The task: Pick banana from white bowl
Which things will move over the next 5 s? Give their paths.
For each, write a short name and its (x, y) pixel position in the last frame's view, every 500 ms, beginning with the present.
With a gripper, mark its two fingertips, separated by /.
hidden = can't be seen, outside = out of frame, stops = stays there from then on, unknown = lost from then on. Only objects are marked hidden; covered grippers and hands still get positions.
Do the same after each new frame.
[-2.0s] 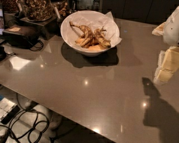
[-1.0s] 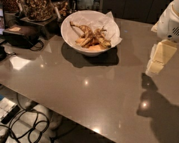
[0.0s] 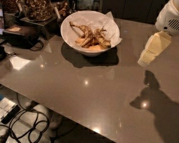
robot gripper: (141, 65)/(157, 26) (134, 54)/(157, 21) (126, 51)/(152, 21) (115, 48)/(142, 19) (104, 46)/(132, 17) (101, 42)/(134, 17) (92, 42)/(125, 19) (90, 39)/(123, 17) (84, 32)/(119, 14) (84, 31)/(115, 16) (85, 32)/(114, 20)

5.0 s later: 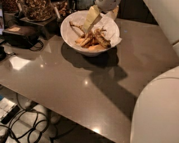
brown-spotted banana: (101, 38) (101, 38) (101, 38) (101, 38) (101, 38) (101, 38) (101, 38) (101, 38) (102, 39) (102, 38) (105, 37)
robot gripper: (85, 32)/(114, 20) (89, 33)/(113, 22) (92, 34)/(112, 25) (92, 36)/(110, 28) (93, 38)/(110, 30) (93, 39)/(109, 32) (93, 40)/(108, 33) (93, 41)/(108, 34) (93, 42)/(108, 36) (95, 42)/(105, 36) (98, 40)/(106, 34)

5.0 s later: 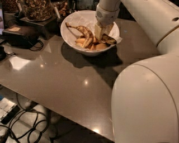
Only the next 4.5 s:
brown-spotted banana: (105, 37) (106, 34) (106, 33) (105, 32) (104, 31) (103, 34) (103, 37) (103, 41) (100, 46) (96, 51)
robot gripper: (98, 40)/(106, 34) (100, 37)/(107, 32) (100, 37)/(107, 31) (99, 37)/(106, 30) (98, 37)/(105, 30) (98, 40)/(104, 33) (98, 43)/(104, 36) (97, 48)/(104, 40) (94, 54)/(102, 45) (91, 60)/(99, 50)

